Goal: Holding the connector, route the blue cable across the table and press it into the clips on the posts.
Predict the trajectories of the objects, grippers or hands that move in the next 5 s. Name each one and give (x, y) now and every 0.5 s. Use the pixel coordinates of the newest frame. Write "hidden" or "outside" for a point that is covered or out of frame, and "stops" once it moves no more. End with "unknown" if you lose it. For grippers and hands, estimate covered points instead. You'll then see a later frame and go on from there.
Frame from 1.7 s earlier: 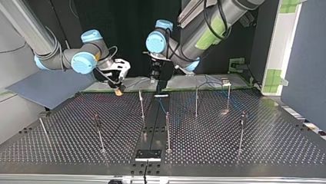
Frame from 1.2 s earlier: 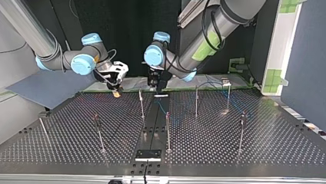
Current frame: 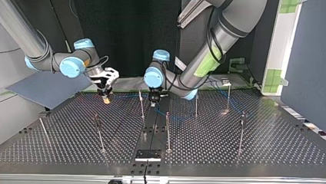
blue cable: (190, 105) (188, 104) (187, 102) (185, 102) (183, 103) (183, 104) (183, 104) (181, 105) (176, 107) (173, 108) (171, 109)
robot's left gripper: (153, 105) (152, 96) (141, 84) (129, 82) (128, 89) (125, 93) (121, 96) (124, 98) (121, 105) (112, 112) (109, 114)
robot's right gripper: (110, 98) (110, 98) (108, 98) (100, 100) (98, 101) (99, 101) (99, 101) (97, 104) (85, 112) (70, 116) (73, 116)

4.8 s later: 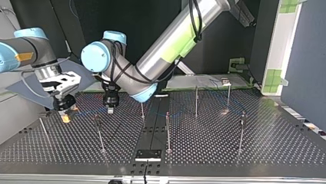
robot's left gripper: (110, 112) (108, 118) (117, 129) (113, 125) (115, 119) (108, 110) (118, 115) (129, 116) (133, 108) (138, 101) (146, 92)
robot's right gripper: (72, 115) (73, 118) (73, 123) (70, 124) (71, 124) (73, 124) (76, 123) (77, 123) stops

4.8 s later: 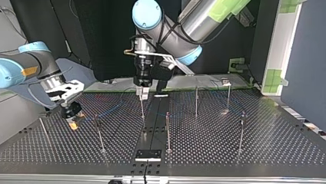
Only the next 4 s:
robot's left gripper: (142, 96) (150, 86) (156, 78) (165, 72) (174, 65) (179, 59) stops

